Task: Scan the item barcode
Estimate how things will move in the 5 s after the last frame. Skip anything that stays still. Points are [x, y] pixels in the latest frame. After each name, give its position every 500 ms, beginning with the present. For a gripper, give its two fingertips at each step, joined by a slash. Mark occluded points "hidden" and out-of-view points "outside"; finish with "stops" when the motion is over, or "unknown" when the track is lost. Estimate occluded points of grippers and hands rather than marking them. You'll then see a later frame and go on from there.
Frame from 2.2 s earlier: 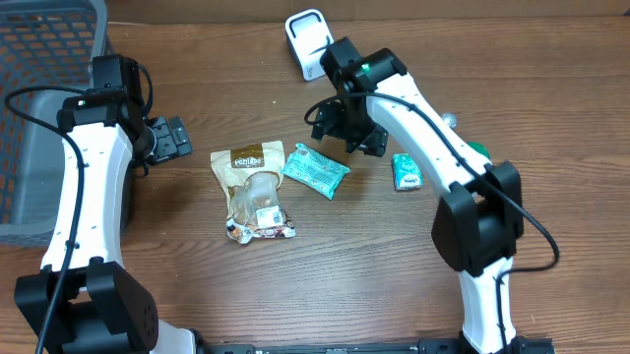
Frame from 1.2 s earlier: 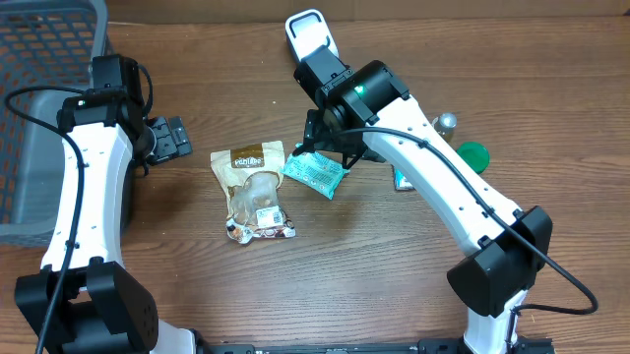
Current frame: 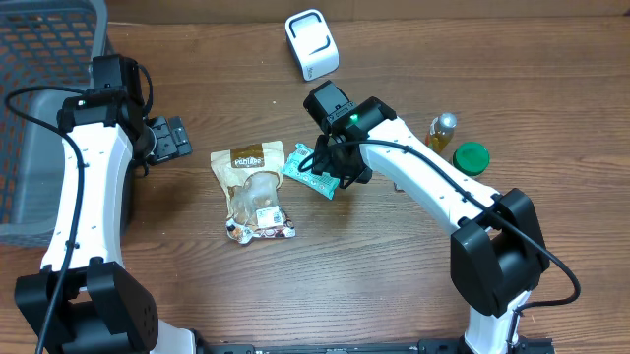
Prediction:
teal wrapped packet: [315, 170] [315, 170] [311, 168] [306, 165] [307, 165] [308, 165] [307, 166] [309, 172] [317, 182] [321, 186] [321, 186]
robot's right gripper: [324, 168]/[351, 173] [326, 174]/[345, 182] [312, 169]/[329, 178] [310, 174]/[322, 181] [315, 170]/[325, 176] [319, 166]/[329, 171] [321, 166]/[327, 170] [326, 172]/[326, 172] [330, 173]/[330, 173] [335, 176]/[335, 176] [335, 176]/[335, 176]

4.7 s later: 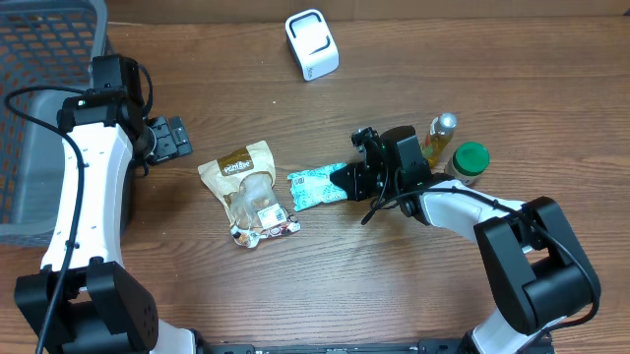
teal wrapped packet: [321, 186] [321, 186] [322, 186] [322, 186] [323, 186] [324, 188] [323, 172] [327, 165] [335, 166] [337, 125] hidden
robot's right gripper: [335, 176]/[335, 176] [335, 176]/[335, 176] [336, 176]/[336, 176] [337, 176]/[337, 176] [337, 176]/[337, 176] [338, 176]/[338, 176] [338, 167]/[339, 167] [345, 159]/[345, 159] [349, 157]/[349, 157] [351, 129]/[352, 129] [352, 65]/[353, 65]

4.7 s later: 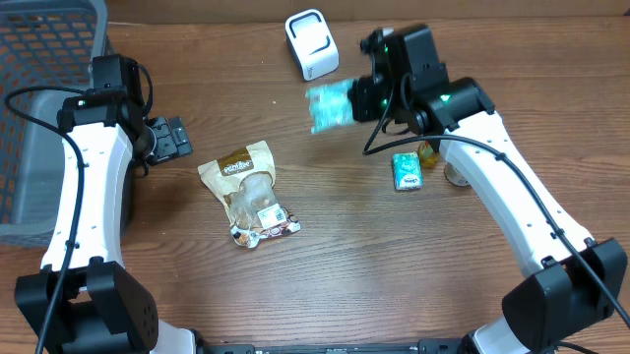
teal wrapped packet: [338, 104] hidden hidden [318, 44] [318, 48] [321, 52] [321, 52] [331, 50] [349, 115] [354, 151] [357, 163]
robot's right gripper: [354, 92]/[355, 92] [344, 58]/[344, 58] [336, 46]/[336, 46] [323, 37]/[323, 37] [325, 29]/[325, 29] [323, 47]/[323, 47] [323, 46]/[323, 46] [334, 47]/[334, 47] [361, 99]/[361, 99] [366, 144]/[367, 145] [364, 153]/[383, 162]

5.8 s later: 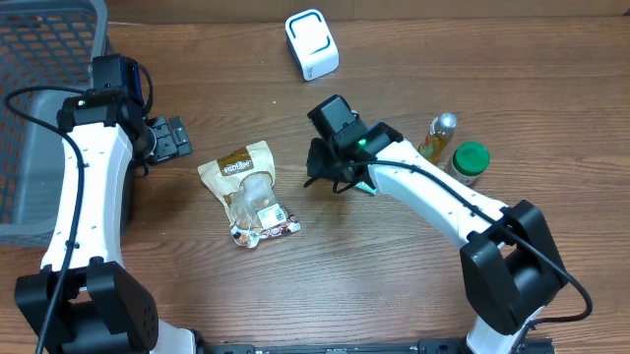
teal wrapped packet: [362, 173] hidden [362, 169] [364, 164] hidden [365, 160] stops
beige and brown snack pouch: [249, 193] [249, 193] [249, 193] [249, 193] [249, 193] [249, 193] [249, 193] [282, 199] [301, 212] [294, 214] [286, 215]
robot's right gripper: [312, 164]/[331, 167] [314, 175]/[332, 177] [329, 178]/[341, 180] [345, 170]/[356, 172] [324, 164]/[342, 166] [263, 163]/[271, 161] [254, 190]/[261, 187] [297, 199]/[303, 198] [320, 208]/[328, 207] [339, 239]/[345, 239] [289, 250]/[298, 249]

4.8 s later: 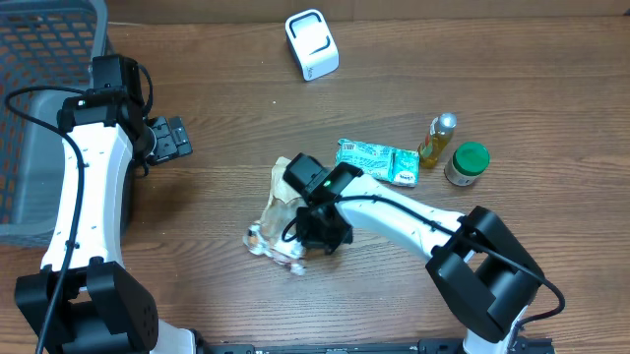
robot's left gripper: [131, 166]/[180, 148] [131, 166]/[180, 148] [131, 166]/[180, 148] [131, 166]/[180, 148] [131, 166]/[180, 148] [131, 166]/[180, 148] [131, 166]/[180, 148] [172, 168]/[192, 159] [238, 213]/[238, 213] [251, 233]/[251, 233] [248, 237]/[249, 237]
robot's right gripper: [309, 246]/[315, 246] [290, 246]/[307, 245] [275, 203]/[303, 190] [270, 211]/[309, 187] [278, 202]/[319, 184] [291, 187]/[333, 173] [291, 183]/[333, 170] [288, 179]/[328, 164] [283, 184]/[323, 170] [280, 197]/[317, 183] [279, 198]/[316, 184]

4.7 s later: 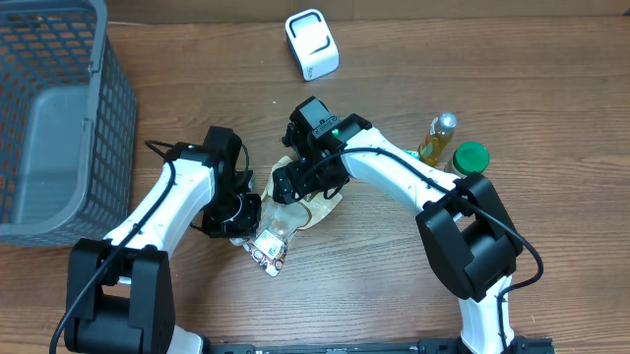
beige and brown snack pouch: [283, 215] [282, 210] [280, 204] [278, 199] [278, 198] [275, 198] [271, 192] [267, 184] [264, 178] stops
robot's left gripper: [251, 235]/[252, 235] [249, 241]/[249, 241] [252, 236]/[252, 236] [252, 236]/[252, 236] [253, 235]/[253, 235] [251, 232]/[252, 232] [243, 216]/[243, 216] [240, 210]/[240, 210] [238, 207]/[238, 207] [238, 207]/[238, 207] [231, 163]/[238, 163]
robot's right gripper: [279, 198]/[316, 184] [279, 198]/[316, 184] [277, 200]/[312, 187] [266, 173]/[298, 158] [266, 164]/[297, 148] [264, 193]/[294, 177] [259, 194]/[283, 183] [257, 176]/[280, 170] [255, 177]/[266, 174] [263, 179]/[263, 178] [280, 175]/[280, 175]

